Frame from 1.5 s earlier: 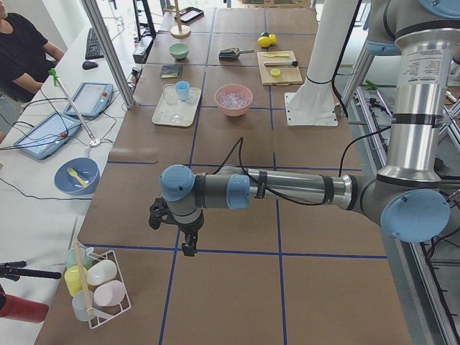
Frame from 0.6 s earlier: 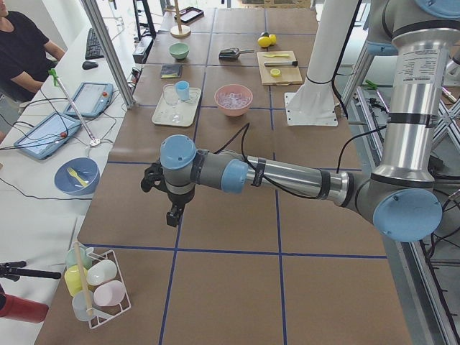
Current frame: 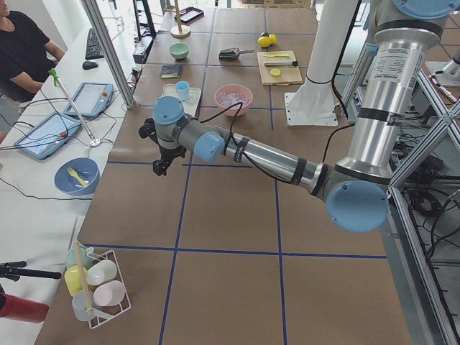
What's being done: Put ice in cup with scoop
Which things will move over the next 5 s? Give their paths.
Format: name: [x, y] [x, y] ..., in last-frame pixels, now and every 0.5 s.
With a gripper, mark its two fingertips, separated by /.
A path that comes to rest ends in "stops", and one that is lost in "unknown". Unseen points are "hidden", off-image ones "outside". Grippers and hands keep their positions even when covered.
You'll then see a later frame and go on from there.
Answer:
robot's left gripper: [165, 172]/[182, 156] [177, 144]/[194, 132] [189, 134]/[206, 124] [194, 133]/[210, 123] [203, 127]/[221, 120] [210, 125]/[227, 121] stops
robot's right gripper: [217, 4]/[218, 0] [217, 9]/[217, 5] [222, 25]/[224, 21] [231, 33]/[232, 27] [235, 40]/[237, 34] [238, 44]/[239, 37] [241, 51]/[242, 43] [244, 54]/[245, 47] [245, 55]/[245, 49] stops

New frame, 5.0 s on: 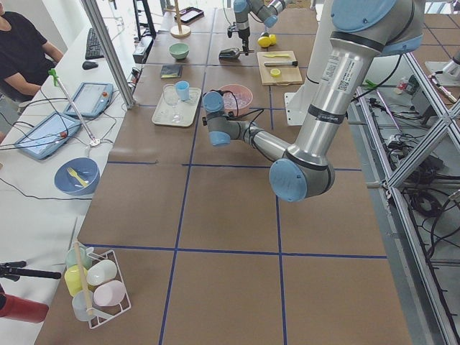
metal ice scoop: [233, 54] [226, 45] [218, 36] [213, 32] [209, 32] [210, 35] [218, 45] [224, 53] [225, 58] [226, 62] [226, 66]
robot's left gripper: [211, 124]/[228, 121] [211, 123]/[228, 120] [211, 123]/[228, 120] [211, 123]/[228, 120] [211, 123]/[228, 120] [211, 123]/[228, 119] [211, 122]/[228, 119] [211, 120]/[228, 117] [220, 115]/[236, 113] [227, 114]/[243, 113] [228, 115]/[244, 114]
robot's right gripper: [247, 54]/[248, 50] [248, 53]/[248, 51] [238, 42]/[238, 40] [229, 34]/[228, 32] [226, 31]/[224, 29] [221, 27]/[218, 24] [227, 32]/[224, 30] [235, 41]/[231, 39] [238, 46]/[234, 45] [235, 46]/[231, 45] [233, 48]/[230, 47]

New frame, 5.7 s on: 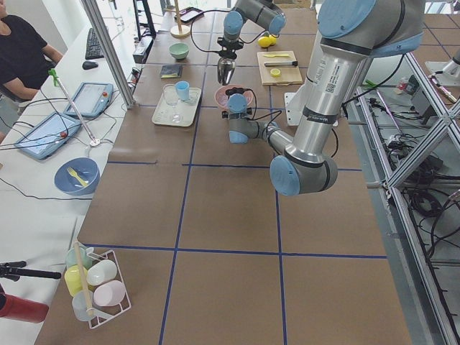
metal ice scoop: [226, 70] [230, 75] [232, 78] [234, 82] [234, 84] [234, 86] [234, 87] [234, 85] stops
robot's right gripper: [232, 48]/[228, 47] [236, 51]/[233, 50] [237, 53]/[233, 53] [236, 55]/[233, 55] [237, 58]/[233, 58] [236, 63]/[232, 63] [234, 65]/[231, 65] [235, 65]/[231, 65] [234, 66]/[231, 66] [235, 68]/[231, 68] [234, 70]/[231, 69]

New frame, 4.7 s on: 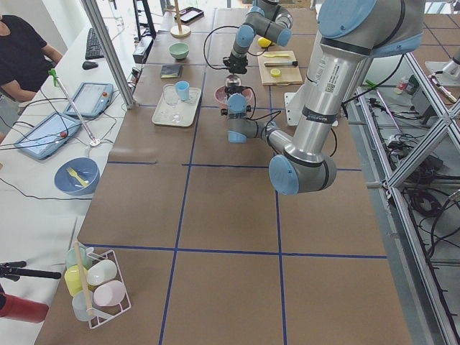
metal ice scoop: [233, 81] [233, 83] [233, 84] [233, 86] [232, 87] [232, 87] [231, 86] [230, 85] [229, 84] [221, 72] [210, 56]
robot's left gripper: [227, 113]/[243, 111] [226, 114]/[242, 112] [226, 114]/[242, 112] [226, 114]/[242, 112] [225, 114]/[241, 112] [224, 114]/[241, 112] [224, 114]/[240, 112] [224, 114]/[240, 112] [224, 114]/[240, 112] [219, 117]/[236, 115] [199, 127]/[216, 124]
robot's right gripper: [235, 68]/[231, 68] [235, 71]/[231, 70] [234, 72]/[231, 72] [234, 75]/[231, 74] [234, 77]/[231, 77] [233, 78]/[230, 78] [233, 80]/[230, 80] [234, 81]/[230, 80] [233, 79]/[229, 79] [228, 72]/[225, 72] [218, 54]/[215, 53]

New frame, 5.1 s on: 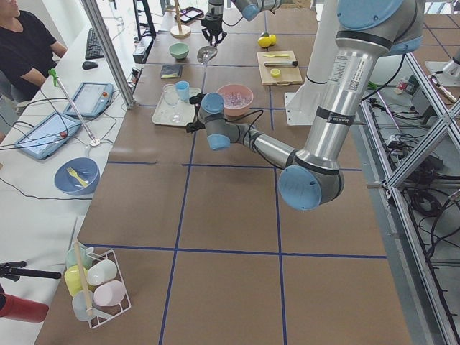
metal ice scoop: [208, 53] [203, 56] [197, 60] [196, 63] [196, 66] [195, 67] [193, 69] [193, 69] [194, 68] [194, 66] [193, 61]
robot's left gripper: [193, 130]/[210, 126] [175, 146]/[193, 139] [165, 158]/[183, 150] [153, 167]/[170, 155] [156, 181]/[172, 167] stops
robot's right gripper: [216, 49]/[213, 48] [211, 44]/[208, 43] [209, 50]/[206, 49] [213, 56]/[210, 55] [212, 55]/[210, 53] [213, 55]/[211, 53] [210, 57]/[208, 55] [211, 55]/[209, 53] [212, 55]/[210, 53] [212, 54]/[210, 52] [211, 48]/[209, 46]

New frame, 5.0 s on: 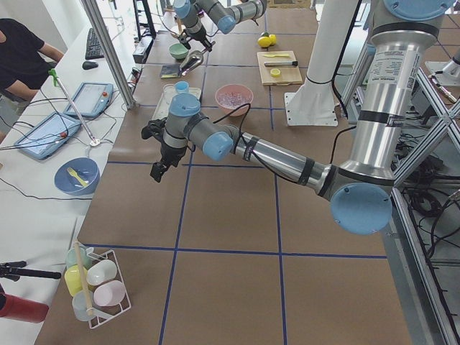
metal ice scoop: [193, 62] [199, 46] [206, 30] [215, 29] [223, 35] [229, 41] [234, 46] stops
robot's left gripper: [158, 180]/[174, 166] [160, 179]/[175, 165] [164, 188]/[178, 173] [178, 206]/[190, 189] [180, 209]/[191, 191] [179, 208]/[191, 190] [178, 206]/[190, 189] [178, 207]/[190, 189] [178, 208]/[190, 190] [181, 218]/[193, 199] [190, 245]/[202, 222]
robot's right gripper: [211, 49]/[209, 46] [210, 36]/[208, 33] [223, 24]/[222, 22] [233, 28]/[233, 26] [242, 39]/[242, 37] [248, 45]/[248, 43] [250, 46]/[251, 44] [250, 47]/[251, 41] [243, 39]/[243, 31] [234, 20]/[232, 12] [232, 11]/[230, 5]

